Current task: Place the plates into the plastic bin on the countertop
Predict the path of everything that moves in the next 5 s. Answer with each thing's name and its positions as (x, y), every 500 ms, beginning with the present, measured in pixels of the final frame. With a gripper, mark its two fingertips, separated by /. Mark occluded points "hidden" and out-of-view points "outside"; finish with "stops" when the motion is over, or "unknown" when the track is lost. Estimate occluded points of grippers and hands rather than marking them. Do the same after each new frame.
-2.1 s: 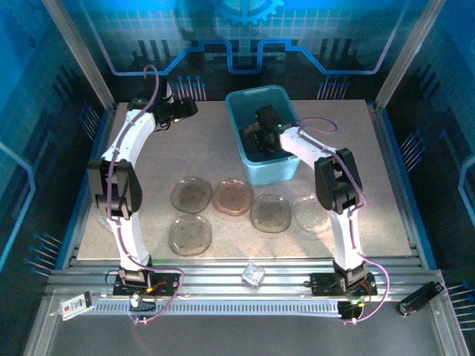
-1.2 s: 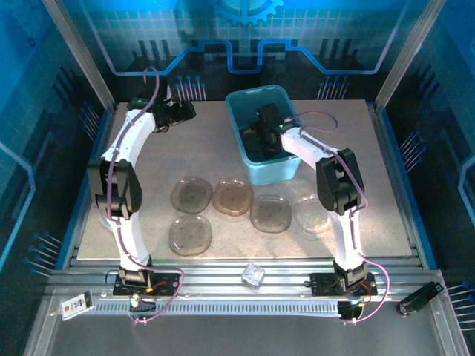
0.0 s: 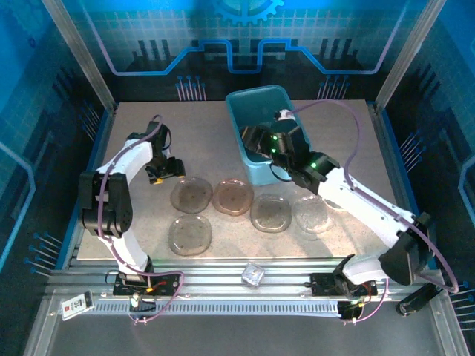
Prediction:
smoky grey plate: (191, 195) (191, 195) (194, 192) (197, 178) (199, 157) (202, 136) (216, 132) (228, 130) (234, 131) (235, 131) (241, 135)
robot's left gripper: (163, 181)/(180, 176) (170, 190)/(183, 188) (176, 191)/(182, 190) (177, 187)/(178, 187) (167, 170)/(167, 169) (180, 143)/(180, 143) (203, 140)/(203, 140) (207, 137)/(207, 137) (212, 139)/(212, 139) (212, 139)/(212, 139) (201, 133)/(223, 128)
robot's right gripper: (249, 132)/(266, 138) (254, 158)/(267, 160) (267, 174)/(279, 175) (271, 176)/(282, 177) (265, 175)/(282, 178) (236, 166)/(258, 170) (235, 153)/(246, 159) (243, 149)/(250, 154) (248, 148)/(251, 151) (248, 148)/(248, 148) (254, 151)/(254, 152)

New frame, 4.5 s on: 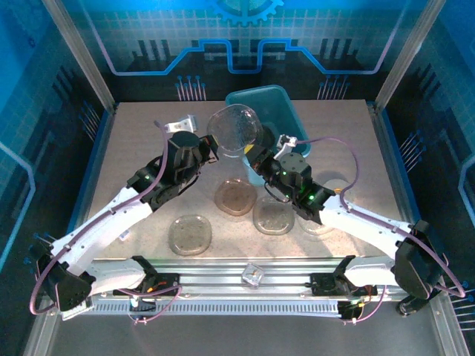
smoky grey plate: (235, 131) (241, 135) (266, 125) (270, 122) (272, 116) (269, 117) (270, 120) (270, 120) (268, 119) (264, 121) (262, 127)
robot's left gripper: (212, 139)/(212, 139) (201, 133)/(224, 128) (180, 134)/(203, 126) (183, 148)/(204, 138) (181, 151)/(201, 141) (181, 153)/(200, 142) (182, 150)/(201, 139) (191, 147)/(209, 136) (200, 140)/(219, 130) (204, 135)/(223, 126) (205, 136)/(225, 127)
robot's right gripper: (248, 148)/(248, 148) (254, 151)/(254, 152) (279, 143)/(280, 143) (284, 137)/(284, 138) (280, 132)/(280, 132) (274, 133)/(275, 134) (275, 136)/(275, 136) (274, 135)/(274, 136) (272, 134)/(272, 135) (268, 135)/(268, 136) (264, 140)/(264, 141)

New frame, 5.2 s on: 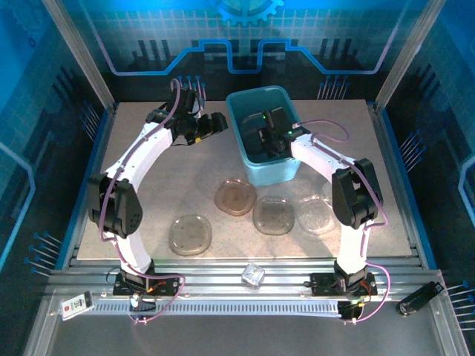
smoky grey plate: (261, 129) (261, 134) (261, 138) stops
robot's left gripper: (204, 136)/(224, 127) (202, 138)/(222, 130) (201, 139)/(221, 131) (200, 139)/(221, 131) (199, 142)/(219, 134) (196, 141)/(217, 132) (177, 146)/(199, 137) (188, 172)/(207, 167) (209, 184)/(223, 185) (215, 189)/(225, 190) (215, 190)/(220, 190)
robot's right gripper: (264, 140)/(264, 141) (265, 144)/(265, 145) (265, 148)/(265, 149) (263, 144)/(265, 151) (262, 139)/(267, 156) (260, 126)/(270, 150) (255, 118)/(268, 140) (260, 119)/(277, 133) (268, 146)/(279, 150) (270, 154)/(276, 155) (271, 157)/(275, 158)

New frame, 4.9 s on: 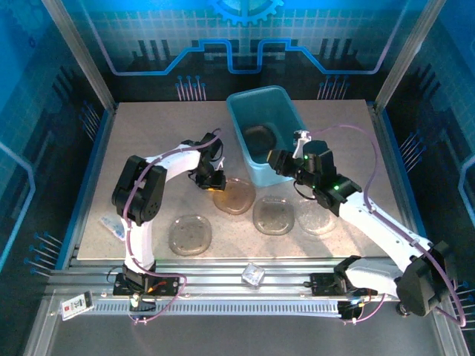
translucent brown plate: (235, 196) (225, 192) (216, 188) (207, 177) (201, 157) (223, 151) (234, 148) (239, 143) (244, 137) (259, 123) (260, 119)
robot's left gripper: (215, 190)/(221, 190) (212, 191)/(214, 191) (201, 184)/(202, 184) (185, 178)/(185, 178) (180, 156)/(180, 156) (200, 149)/(200, 149) (211, 146)/(211, 146) (212, 146)/(214, 146) (194, 139)/(218, 140) (169, 142)/(194, 135) (172, 149)/(196, 141)
robot's right gripper: (270, 154)/(274, 155) (272, 158)/(274, 158) (271, 159)/(273, 159) (265, 153)/(270, 154) (256, 151)/(264, 151) (253, 153)/(260, 153) (252, 152)/(257, 152) (254, 152)/(255, 152) (258, 151)/(259, 151) (270, 139)/(271, 139) (267, 129)/(267, 129)

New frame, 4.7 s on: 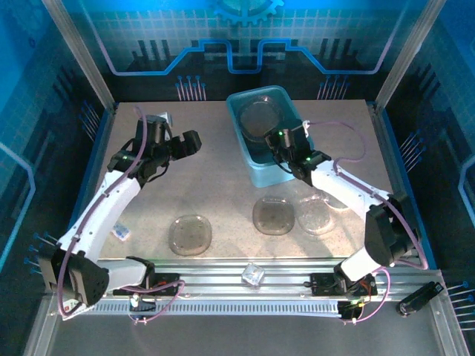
translucent brown plate: (261, 119) (260, 119) (261, 125) (262, 132) (262, 137) stops
robot's left gripper: (171, 147)/(195, 139) (173, 150)/(196, 141) (171, 152)/(194, 143) (168, 152)/(191, 143) (167, 153)/(189, 143) (164, 155)/(186, 144) (163, 157)/(185, 147) (163, 158)/(185, 147) (160, 170)/(183, 160) (157, 201)/(178, 191) (158, 210)/(175, 201)
robot's right gripper: (269, 134)/(270, 135) (266, 134)/(266, 134) (266, 139)/(266, 140) (264, 144)/(264, 144) (263, 147)/(263, 148) (263, 153)/(263, 153) (262, 152)/(263, 154) (261, 148)/(264, 159) (262, 139)/(270, 157) (261, 126)/(276, 145) (265, 127)/(284, 142)

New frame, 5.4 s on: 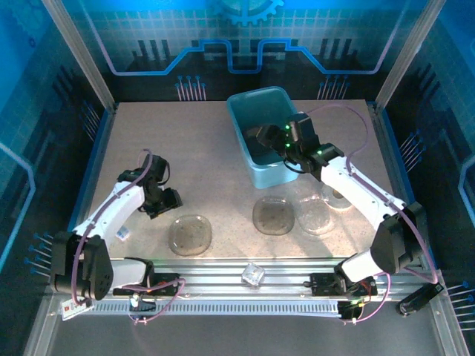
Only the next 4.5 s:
smoky grey plate: (190, 235) (190, 235) (190, 235) (190, 235) (190, 235) (190, 235) (189, 235) (194, 230) (199, 226) (203, 221)
robot's left gripper: (163, 212)/(177, 206) (168, 215)/(180, 211) (166, 220)/(181, 215) (162, 224)/(177, 218) (163, 230)/(178, 224) (164, 234)/(178, 230) (165, 238)/(179, 234) (172, 236)/(181, 233) (177, 234)/(184, 231) (183, 229)/(183, 229)
robot's right gripper: (263, 135)/(283, 148) (260, 138)/(280, 149) (258, 139)/(278, 149) (254, 140)/(273, 149) stops

